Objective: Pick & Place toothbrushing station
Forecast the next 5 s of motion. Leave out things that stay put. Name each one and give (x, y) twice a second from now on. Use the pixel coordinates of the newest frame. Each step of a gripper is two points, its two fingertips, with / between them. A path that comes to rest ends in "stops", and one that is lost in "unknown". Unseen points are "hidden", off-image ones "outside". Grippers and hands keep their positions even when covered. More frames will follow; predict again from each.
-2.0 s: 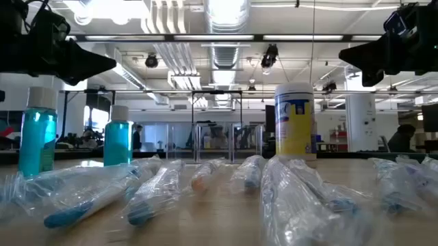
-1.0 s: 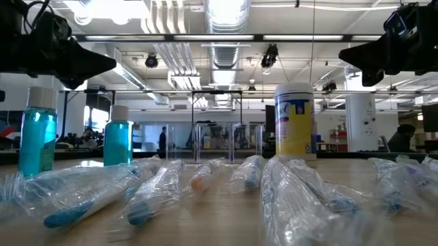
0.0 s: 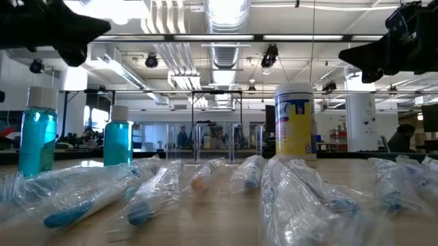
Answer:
robot's left gripper: (114, 34)/(114, 32) (145, 17)/(145, 16) (163, 34)/(163, 33) (137, 45)/(141, 41) (127, 78)/(131, 74) (119, 97)/(125, 92) (122, 105)/(127, 101) (125, 113)/(126, 113) (125, 115)/(124, 115) stops
robot's right gripper: (340, 54)/(339, 55) (340, 55)/(339, 56) (340, 60)/(339, 61) (345, 36)/(344, 37) (343, 44)/(343, 46) stops

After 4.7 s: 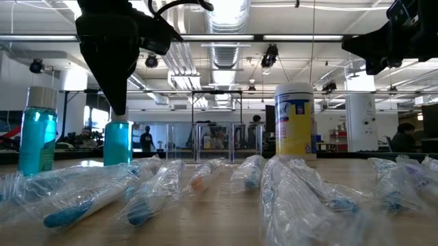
blue mouthwash bottle: (118, 138) (126, 128) (133, 118) (130, 86) (126, 76) (127, 68) (143, 47) (159, 27) (192, 44) (209, 78) (213, 105)
robot's left gripper: (123, 115)/(122, 115) (123, 115)/(123, 115) (135, 91)/(135, 90) (129, 55)/(128, 49) (105, 76)/(103, 69) (113, 54)/(111, 46) (136, 17)/(136, 11) (150, 14)/(150, 7) (190, 28)/(191, 24) (209, 66)/(209, 65) (214, 87)/(214, 86)

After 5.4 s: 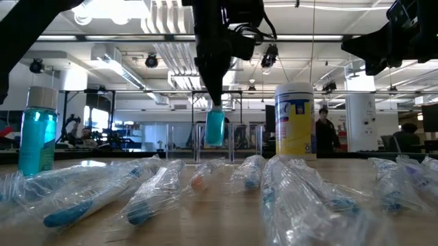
blue mouthwash bottle: (215, 124) (215, 138) stops
robot's left gripper: (216, 106)/(216, 106) (214, 122)/(215, 123) (214, 126)/(215, 126) (218, 119)/(220, 119) (207, 78)/(209, 76) outside outside (143, 9)/(143, 9) (128, 44)/(127, 43) (125, 52)/(125, 52) (122, 42)/(121, 41)

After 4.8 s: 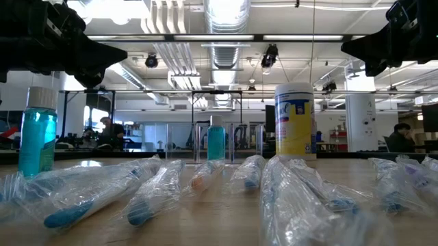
robot's left gripper: (125, 54)/(125, 54) (129, 26)/(128, 26) (123, 4)/(123, 4) outside (130, 20)/(114, 19) (98, 16)/(50, 17) (74, 44)/(23, 48) (66, 72)/(17, 79) (61, 88)/(12, 95) (72, 96)/(26, 104) (61, 97)/(17, 103)
robot's right gripper: (342, 47)/(341, 48) (342, 47)/(341, 48) (342, 47)/(341, 48) (342, 47)/(341, 48) (342, 47)/(341, 48) (342, 48)/(341, 49) (341, 52)/(341, 53) (341, 56)/(340, 57) stops

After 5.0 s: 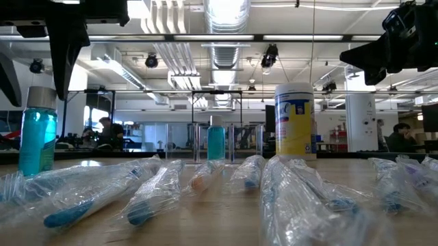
blue mouthwash bottle: (38, 135) (42, 135) (47, 133) (3, 167) (1, 167) (1, 167) (1, 167) (2, 162) (23, 125) (95, 65) (167, 36)
robot's left gripper: (61, 97)/(17, 103) (55, 102)/(26, 106) (57, 96)/(33, 99) (68, 101)/(66, 101) (20, 87)/(12, 84) outside outside outside outside (85, 62)/(74, 65) (167, 29)/(161, 36)

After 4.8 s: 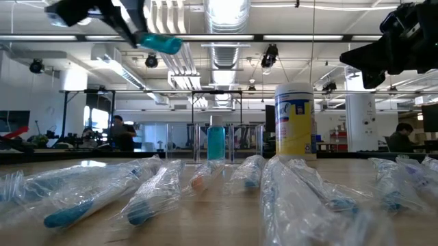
blue mouthwash bottle: (157, 42) (182, 26) (206, 10) (216, 4) (217, 4) (218, 4) (219, 4) (220, 3) (229, 1) (259, 1) (255, 2)
robot's left gripper: (148, 40)/(141, 46) (186, 15)/(182, 23) (196, 1)/(194, 9) (197, 1)/(195, 9) (197, 1)/(195, 9) (198, 3)/(196, 11) (199, 4)/(197, 12) (199, 3)/(198, 11) outside/(191, 0) outside outside
robot's right gripper: (342, 56)/(341, 58) (327, 35)/(322, 43) (290, 7)/(286, 26) outside/(242, 14) outside/(229, 10) outside/(229, 7) outside/(229, 5) outside/(229, 3) outside outside outside

